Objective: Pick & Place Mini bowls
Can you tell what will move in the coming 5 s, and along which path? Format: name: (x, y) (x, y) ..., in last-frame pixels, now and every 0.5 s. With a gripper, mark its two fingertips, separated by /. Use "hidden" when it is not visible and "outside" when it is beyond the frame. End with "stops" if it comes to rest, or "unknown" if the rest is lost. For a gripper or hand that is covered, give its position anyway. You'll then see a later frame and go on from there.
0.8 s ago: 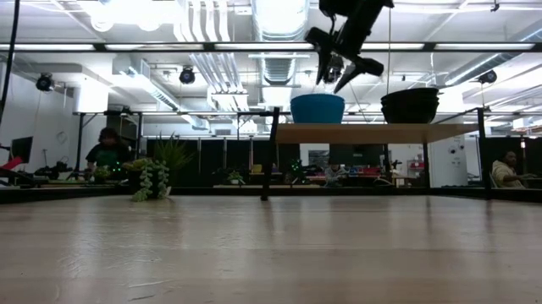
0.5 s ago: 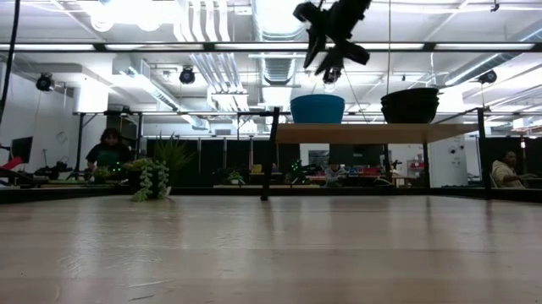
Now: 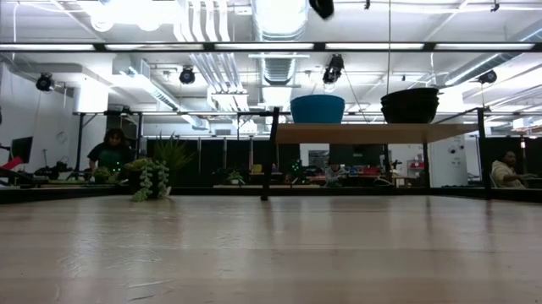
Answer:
robot's left gripper: outside outside outside (132, 13)/(132, 13) (122, 25)/(122, 25) (127, 44)/(127, 44) (132, 80)/(132, 80) stops
robot's right gripper: (274, 7)/(275, 7) outside outside (403, 37)/(403, 38) (416, 41)/(416, 41) (427, 49)/(426, 49) (426, 53)/(426, 53) stops

